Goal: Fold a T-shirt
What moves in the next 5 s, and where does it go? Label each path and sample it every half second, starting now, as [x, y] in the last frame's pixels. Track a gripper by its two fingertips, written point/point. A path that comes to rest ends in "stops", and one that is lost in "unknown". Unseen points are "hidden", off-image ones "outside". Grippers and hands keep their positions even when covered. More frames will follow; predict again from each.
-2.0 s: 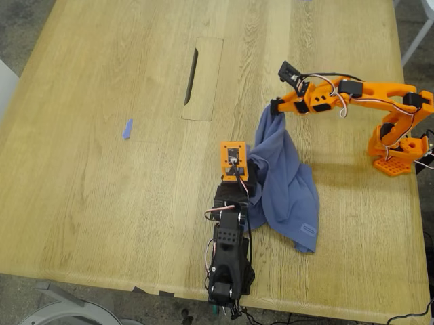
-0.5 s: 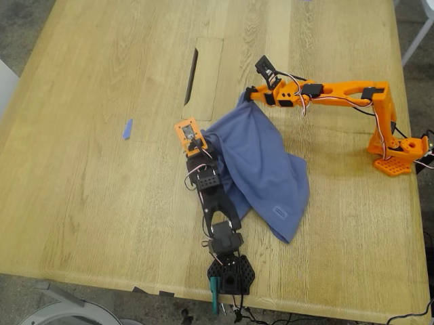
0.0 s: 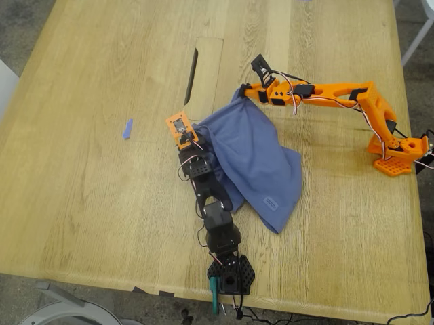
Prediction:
blue T-shirt: [248, 158] [242, 150] [238, 143] [237, 141] [238, 144] [239, 144] [242, 147] [245, 153] [249, 157] [254, 160] [258, 163]
left gripper: [192, 127]/[196, 125] [187, 118]/[192, 116] [184, 109]/[188, 108] [184, 110]/[188, 108] [185, 115]/[189, 114] [188, 116]/[192, 115] [198, 119]/[202, 118] [213, 125]/[217, 124] [230, 141]/[234, 141] [247, 163]/[251, 164] [265, 186]/[269, 187]
right gripper: [241, 87]/[241, 93] [240, 81]/[239, 87] [240, 74]/[239, 80] [241, 74]/[240, 79] [241, 77]/[241, 82] [246, 76]/[245, 81] [258, 81]/[259, 86] [274, 92]/[276, 97] [286, 107]/[289, 111] [295, 123]/[299, 127] [305, 139]/[309, 144]

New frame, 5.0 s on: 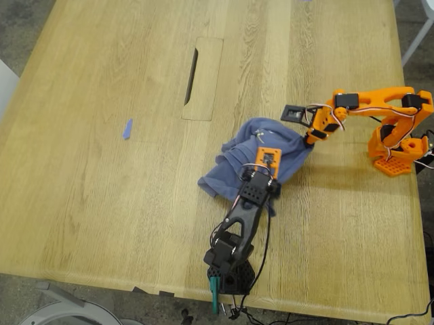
blue T-shirt: [258, 163] [260, 169] [262, 175] [263, 178] stops
left gripper: [265, 186]/[269, 187] [268, 197]/[273, 199] [271, 208]/[277, 212] [246, 203]/[280, 218] [247, 191]/[288, 214] [252, 176]/[280, 191] [253, 173]/[271, 181] [254, 173]/[262, 176] [239, 180]/[244, 181] [230, 179]/[235, 179] [237, 169]/[241, 169]
right gripper: [305, 139]/[309, 144] [309, 143]/[311, 151] [312, 147]/[314, 159] [319, 143]/[317, 161] [316, 142]/[315, 161] [303, 140]/[304, 152] [292, 146]/[294, 154] [282, 153]/[285, 159] [291, 156]/[294, 163] [304, 150]/[307, 156] [294, 145]/[296, 152]

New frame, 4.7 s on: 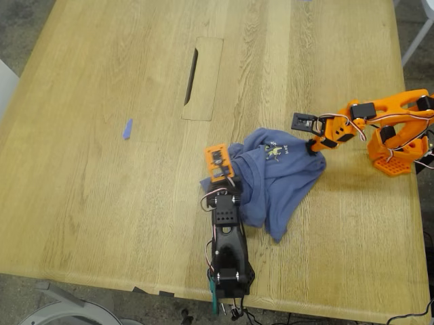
left gripper: [229, 175]/[234, 175] [242, 164]/[246, 165] [251, 160]/[255, 161] [252, 160]/[256, 161] [248, 160]/[252, 160] [233, 165]/[237, 165] [211, 178]/[215, 177] [201, 188]/[204, 186] [190, 198]/[193, 196] [173, 224]/[175, 220] [173, 247]/[174, 243]
right gripper: [309, 145]/[311, 152] [284, 146]/[286, 153] [267, 146]/[270, 153] [258, 148]/[261, 155] [273, 154]/[276, 161] [295, 152]/[298, 159] [308, 143]/[310, 150] [319, 123]/[320, 130] [331, 103]/[330, 110] [362, 94]/[361, 98] [380, 95]/[379, 98]

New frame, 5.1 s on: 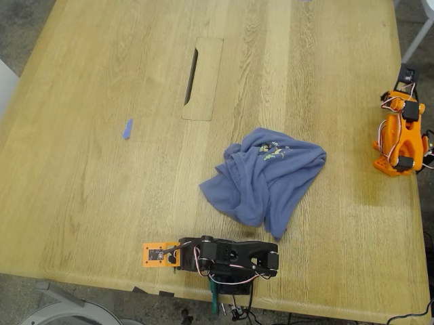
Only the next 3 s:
left gripper: [174, 252]/[174, 248] [181, 257]/[181, 253] stops
right gripper: [383, 95]/[382, 99] [389, 102]/[387, 105] [396, 108]/[393, 110] stops

